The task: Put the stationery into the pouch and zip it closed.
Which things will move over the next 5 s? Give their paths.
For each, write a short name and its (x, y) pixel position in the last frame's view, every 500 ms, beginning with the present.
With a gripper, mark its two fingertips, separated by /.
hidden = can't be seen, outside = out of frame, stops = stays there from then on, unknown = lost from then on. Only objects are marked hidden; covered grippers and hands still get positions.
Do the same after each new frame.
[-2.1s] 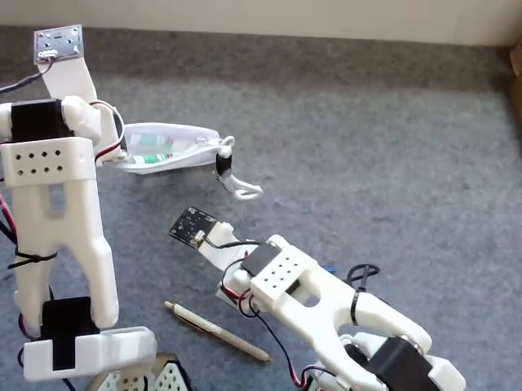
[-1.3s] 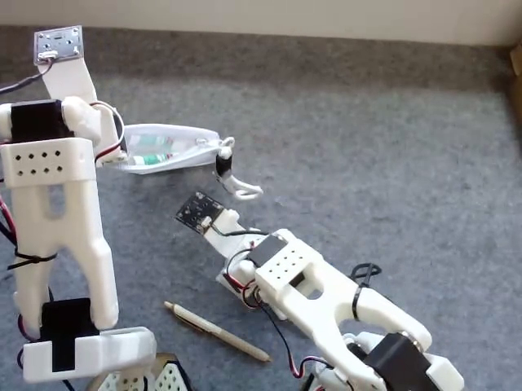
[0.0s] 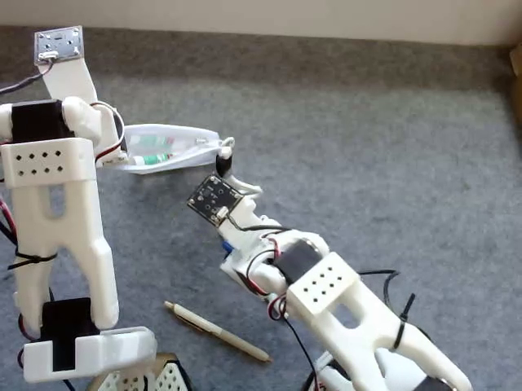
blue pen: (265, 269) (244, 244) (222, 219) (201, 194) (194, 156) (188, 119) (181, 96) (179, 118) (183, 139) (181, 144) (180, 145)
right gripper: (237, 257)/(244, 248) (213, 227)/(223, 217) (189, 196)/(203, 187) (165, 165)/(182, 156) (167, 129)/(186, 120) (169, 92)/(189, 85) (167, 72)/(187, 65) (165, 99)/(184, 93) (173, 127)/(191, 120) (170, 137)/(188, 128) (170, 137)/(188, 127)

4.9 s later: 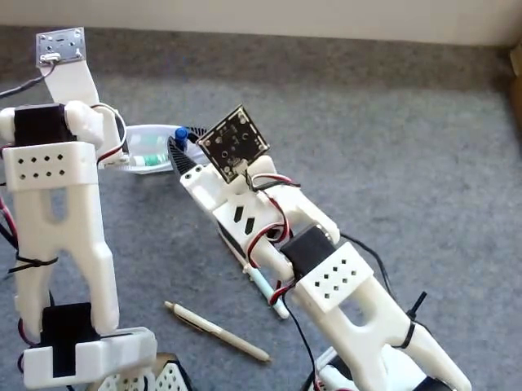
translucent zipper pouch: (162, 149) (162, 149) (162, 149) (160, 147) (159, 146) (159, 146) (153, 143) (147, 139) stops
blue pen: (180, 145) hidden (169, 158) (166, 156) (165, 154) (165, 154) (156, 150) (148, 147) stops
pink and light blue pen: (254, 272) (254, 272) (254, 272) (254, 272) (254, 272) (254, 272) (254, 272) (254, 272) (254, 272) (255, 275) (265, 275)
green and white glue stick: (153, 159) (153, 159) (153, 159) (151, 158) (149, 156) (149, 156) (143, 152) (137, 148) stops
pale green glue stick: (152, 141) (152, 141) (152, 141) (151, 140) (150, 138) (150, 138) (146, 136) (141, 133) stops
left gripper: (106, 164)/(109, 157) (106, 164)/(109, 157) (106, 164)/(109, 157) (104, 163)/(107, 156) (103, 161)/(106, 155) (103, 161)/(106, 155) (97, 160)/(101, 154) (92, 160)/(95, 153) stops
right gripper: (170, 138)/(188, 129) (170, 136)/(189, 121) (177, 148)/(198, 131) (200, 177)/(219, 160) (219, 217)/(239, 200) (228, 244)/(248, 227) (230, 251)/(249, 235) (232, 258)/(250, 244) (233, 256)/(245, 247) (233, 255)/(243, 248) (237, 248)/(247, 241)

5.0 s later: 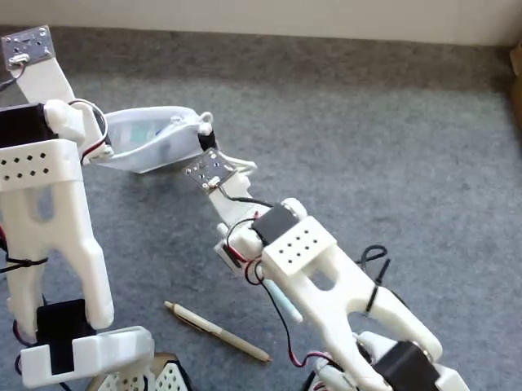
translucent zipper pouch: (147, 139) (165, 144) (176, 149) (175, 153) (173, 159) stops
blue pen: (148, 147) (167, 153) (180, 158) (183, 160) (183, 163) (183, 163) (183, 163) (183, 163) (184, 164) hidden hidden
pink and light blue pen: (265, 275) (256, 256) (243, 230) (216, 180) (176, 127) (168, 132) (179, 121) (185, 140) (185, 159) (180, 168) (176, 169)
green and white glue stick: (137, 148) (148, 154) (155, 160) stops
pale green glue stick: (141, 133) (149, 138) (154, 143) (154, 147) stops
left gripper: (92, 160)/(95, 153) (110, 162)/(113, 156) (121, 166)/(124, 160) (121, 170)/(125, 164) stops
right gripper: (237, 248)/(247, 241) (230, 236)/(244, 226) (218, 212)/(236, 202) (195, 161)/(214, 154) (158, 112)/(181, 103) (154, 120)/(176, 109) (170, 99)/(193, 90) (179, 126)/(202, 119) (184, 150)/(205, 143) (183, 165)/(201, 154) (180, 173)/(200, 157)

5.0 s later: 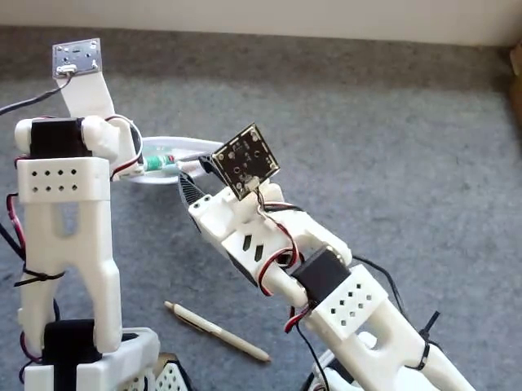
translucent zipper pouch: (173, 160) (165, 157) (157, 153) (157, 153) (157, 153) (157, 153) (157, 153) (157, 153) (163, 154) (171, 155) (173, 156)
pink and light blue pen: (176, 169) (168, 166) (161, 164) (161, 164) (161, 164) (161, 164) (161, 164) (161, 164) (167, 164) (175, 165) (176, 165)
beige pen: (217, 331) (217, 331) (217, 331) (217, 331) hidden hidden hidden (237, 326) hidden (242, 264) (219, 227)
left gripper: (119, 173)/(122, 166) (111, 172)/(114, 165) (103, 171)/(106, 165) (103, 171)/(106, 165) (103, 171)/(106, 165) (103, 171)/(106, 165) (103, 171)/(106, 165) (103, 171)/(106, 165) (108, 171)/(112, 165) (115, 170)/(119, 164) (117, 170)/(120, 164)
right gripper: (180, 173)/(200, 157) (184, 213)/(203, 195) (188, 253)/(206, 234) (185, 295)/(201, 273) (189, 319)/(201, 300) (194, 322)/(204, 306) (199, 317)/(207, 304) (204, 312)/(211, 301) (210, 294)/(218, 283) (208, 256)/(221, 245) (191, 208)/(207, 195)

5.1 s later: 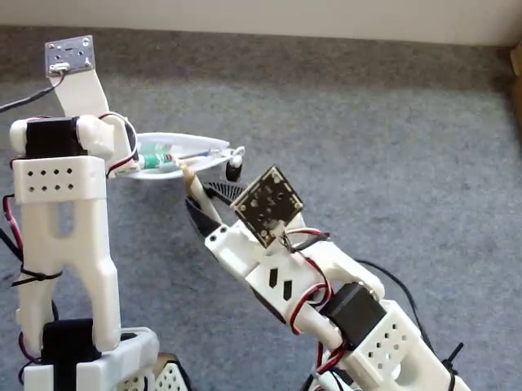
beige pen: (214, 218) (205, 171) (196, 123) (188, 118) (187, 140) (188, 154) (189, 168) (189, 161) (185, 163) (175, 168) (175, 168)
right gripper: (187, 198)/(204, 185) (183, 152)/(204, 139) (179, 106)/(205, 93) (171, 100)/(194, 88) (173, 125)/(193, 115) (180, 146)/(198, 135) (187, 166)/(203, 155) (194, 169)/(221, 151) (189, 154)/(213, 140) (189, 156)/(198, 152) (202, 152)/(212, 149)

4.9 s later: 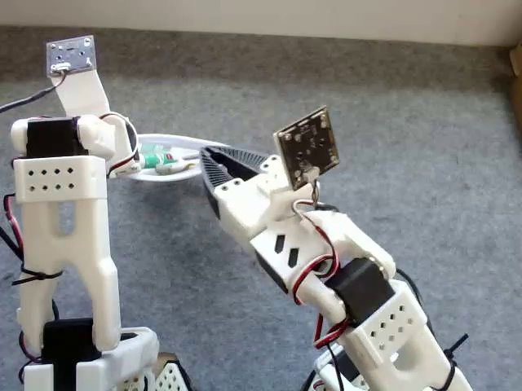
translucent zipper pouch: (174, 158) (174, 158) (174, 158) (173, 160) (172, 163) (171, 165) (205, 168) (243, 173) (271, 183) (289, 191) (295, 182)
blue pen: (182, 159) (182, 159) (182, 159) (181, 161) (180, 163) (179, 165) (212, 178) hidden hidden (259, 193) hidden
pink and light blue pen: (177, 167) (177, 167) (177, 167) (177, 168) (176, 170) (176, 171) (206, 178) hidden hidden (284, 183) (289, 174)
beige pen: (175, 168) (175, 168) (175, 168) (176, 169) (176, 171) (176, 173) (206, 180) (235, 188) (271, 190) (306, 186) (315, 177)
green and white glue stick: (153, 161) (153, 161) (153, 161) (153, 162) (153, 162) (153, 162) hidden hidden hidden (275, 155) (277, 152)
pale green glue stick: (152, 149) (152, 149) (152, 149) (152, 150) (152, 150) (152, 151) hidden hidden hidden (299, 160) (298, 153)
left gripper: (117, 170)/(121, 164) (117, 170)/(121, 164) (117, 170)/(121, 164) (117, 171)/(120, 164) (117, 172)/(120, 165) (117, 173)/(120, 166) (167, 160)/(171, 155) (218, 160)/(223, 156) (231, 167)/(239, 167) (215, 183)/(227, 187) (203, 230)/(218, 235)
right gripper: (201, 149)/(208, 147) (210, 165)/(226, 157) (218, 181)/(244, 167) (223, 187)/(248, 174) (227, 191)/(247, 181) (230, 195)/(247, 187) (240, 241)/(256, 233) (246, 261)/(264, 251) (256, 256)/(275, 247) (271, 242)/(291, 235) (282, 219)/(303, 211)

